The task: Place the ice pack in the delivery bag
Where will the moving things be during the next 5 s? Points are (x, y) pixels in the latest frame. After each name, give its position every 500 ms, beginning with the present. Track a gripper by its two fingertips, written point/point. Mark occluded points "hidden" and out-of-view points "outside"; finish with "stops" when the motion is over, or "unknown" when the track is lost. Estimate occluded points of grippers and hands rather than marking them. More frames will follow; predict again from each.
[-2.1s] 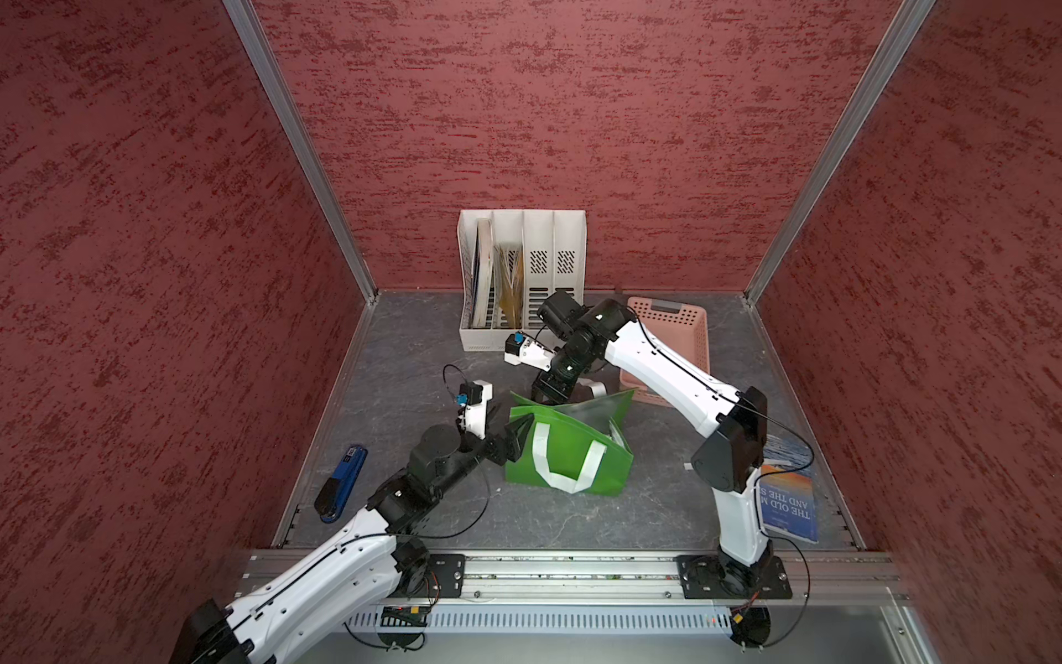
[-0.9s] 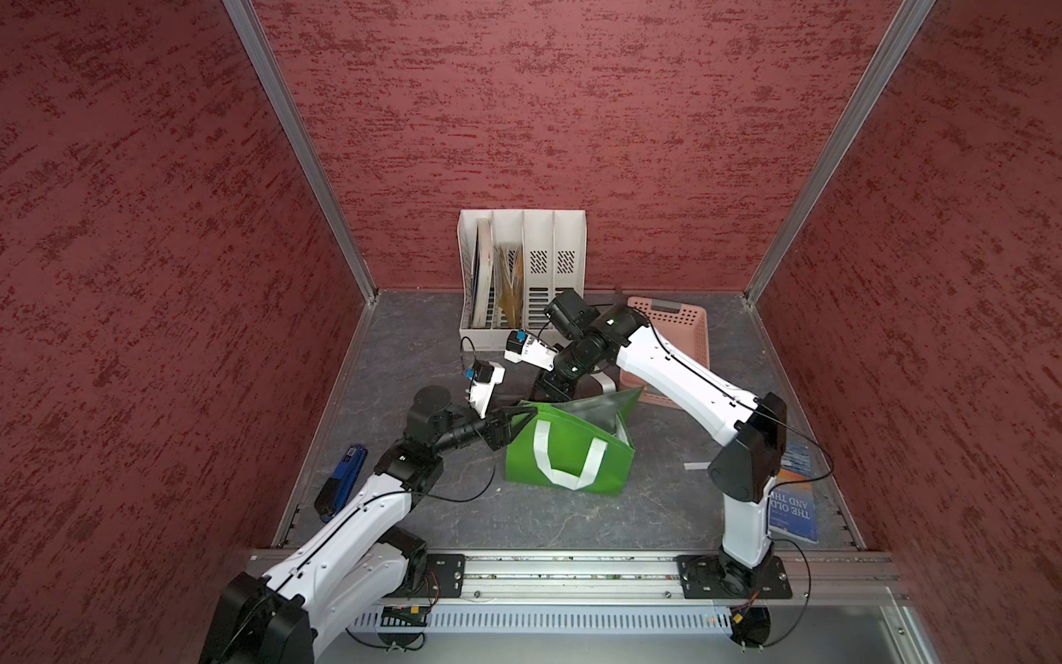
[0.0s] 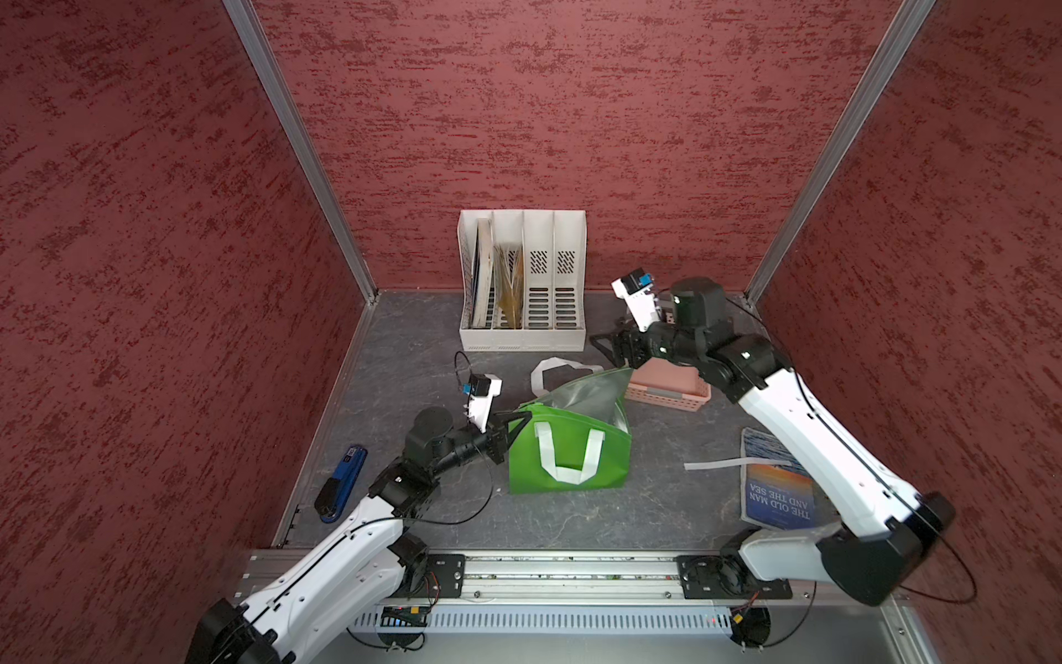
green delivery bag with white handles: (571, 437) (569, 433) (569, 432) (569, 432) (571, 422) (572, 423) (568, 420) (563, 418) (560, 417) stops
robot's left gripper: (528, 413)/(531, 414) (526, 413)/(529, 415) (526, 411)/(530, 413) (527, 411)/(534, 415) (513, 403)/(544, 425) (512, 399)/(543, 422) (516, 403)/(535, 415) (518, 411)/(523, 414) stops
robot's right gripper: (592, 340)/(616, 324) (633, 422)/(658, 401) (623, 452)/(640, 427) (603, 445)/(616, 424) (608, 411)/(609, 410) (610, 407)/(610, 406) (598, 395)/(599, 394) (589, 385)/(591, 383) (601, 368)/(613, 355) (584, 359)/(591, 344) (579, 355)/(581, 343)

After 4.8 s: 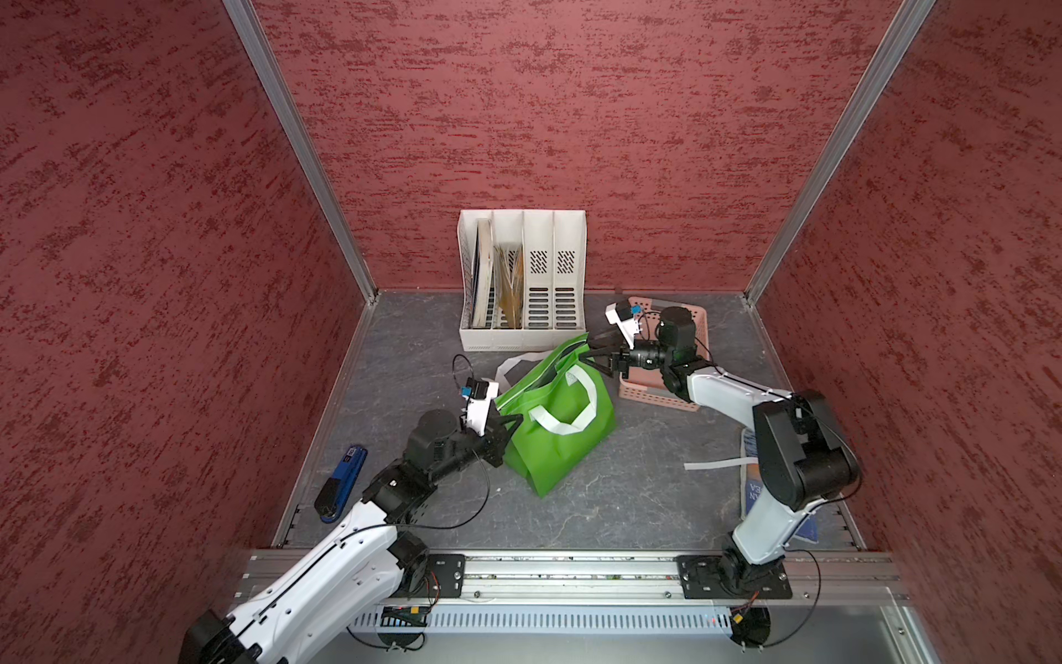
green delivery bag with white handles: (556, 417) (553, 415) (549, 421) (551, 425) (559, 425) (563, 423) (567, 428) (570, 432) stops
robot's left gripper: (522, 418)/(522, 418) (517, 416)/(517, 417) (507, 415)/(508, 415) (505, 426)/(506, 426) (519, 423)/(520, 423) (521, 418)/(521, 418) (539, 425)/(539, 425) (549, 430)/(549, 430) stops
robot's right gripper: (581, 355)/(584, 341) (569, 354)/(571, 343) (575, 352)/(575, 351) (585, 369)/(585, 368) (595, 338)/(605, 330) (617, 338)/(634, 335) (554, 390)/(580, 404) (540, 376)/(563, 388) (541, 378)/(569, 389) (552, 376)/(575, 392) (562, 391)/(572, 399)

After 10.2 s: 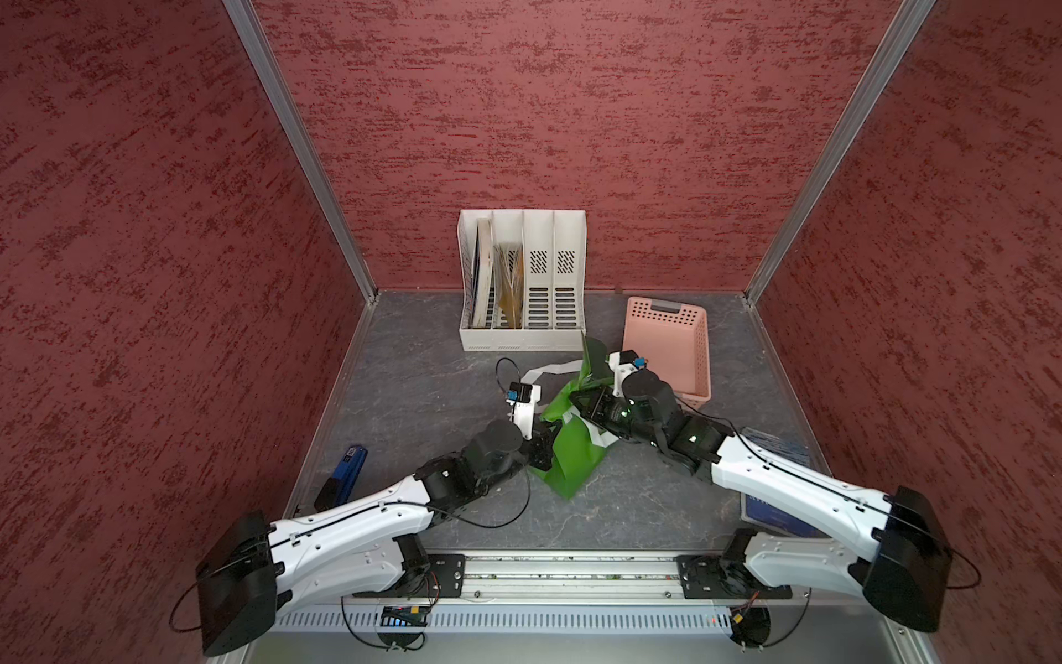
robot's right gripper: (571, 396)/(572, 396) (568, 393)/(569, 393) (570, 393)/(570, 393) (570, 392)/(571, 392) (570, 390)/(592, 400) (621, 362)/(650, 384) (631, 353)/(646, 389) (620, 366)/(627, 397) (633, 378)/(640, 416) (635, 399)/(639, 441) (622, 407)/(622, 410)

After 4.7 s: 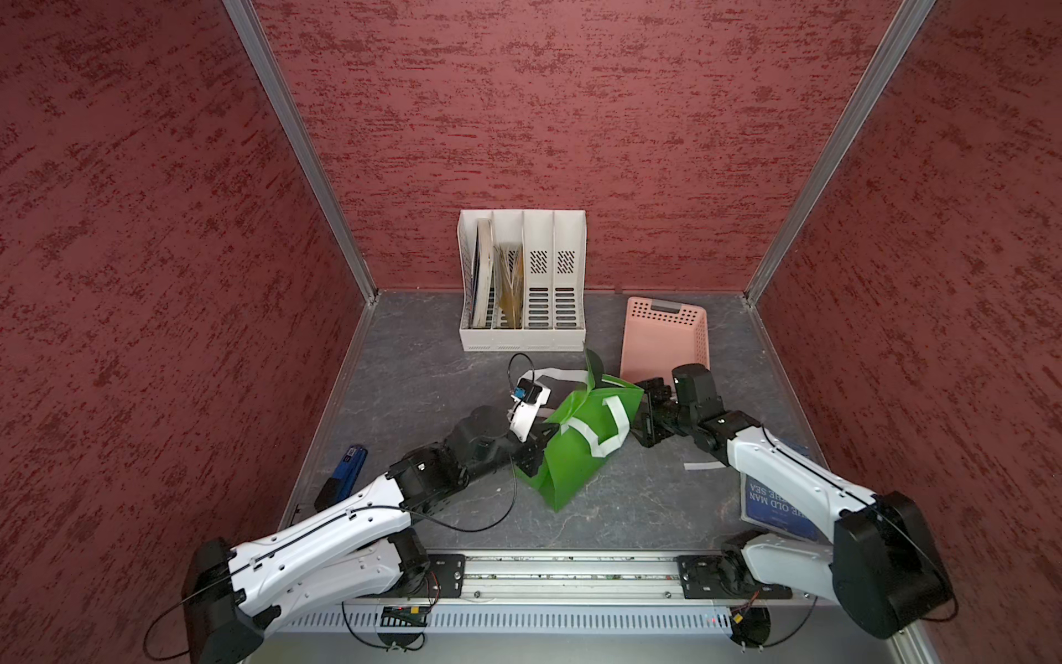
robot's left gripper: (558, 427)/(558, 427) (553, 424)/(554, 424) (555, 434)/(565, 441) (542, 407)/(574, 424) (547, 385)/(581, 398) (573, 359)/(602, 369) (584, 382)/(602, 389) (584, 384)/(589, 387) (587, 392)/(598, 398) (588, 394)/(589, 394) (584, 401)/(585, 401)
robot's right gripper: (623, 388)/(627, 425) (626, 410)/(626, 411) (629, 410)/(630, 412) (630, 414)/(630, 415) (627, 409)/(628, 410) (630, 405)/(631, 406) (630, 403)/(631, 404) (627, 402)/(627, 404) (621, 397)/(623, 400) (608, 361)/(625, 372) (609, 384)/(624, 373)

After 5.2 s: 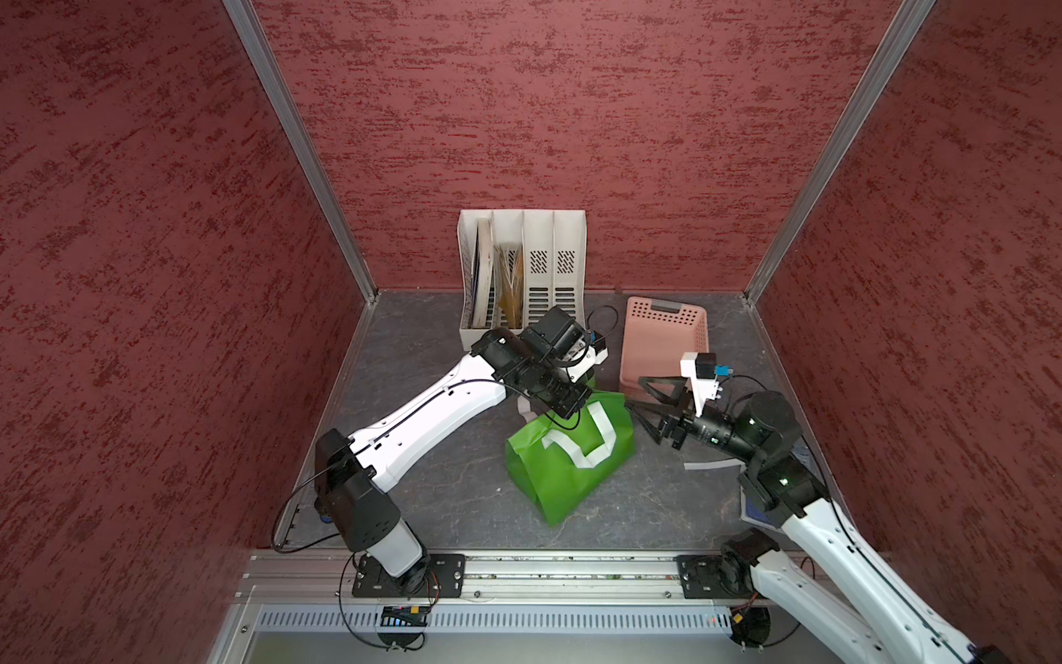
green delivery bag with white handles: (569, 452) (566, 455) (559, 461) (556, 455) (554, 452) (555, 452) (556, 452) (556, 441) (555, 425) (549, 420) (548, 420)
robot's left gripper: (581, 403)/(582, 404) (578, 409)/(578, 410) (574, 416)/(576, 418) (552, 376)/(580, 394) (551, 391)/(574, 407) (550, 383)/(565, 393) (558, 383)/(558, 383) (565, 383)/(565, 384) (543, 381)/(563, 394) (522, 336)/(552, 341) (552, 358)/(575, 363)
robot's right gripper: (624, 403)/(636, 382) (607, 430)/(615, 416) (589, 422)/(589, 421) (592, 431)/(592, 430) (590, 427)/(591, 426) (590, 426)/(591, 425) (588, 420)/(589, 419) (579, 397)/(580, 397) stops

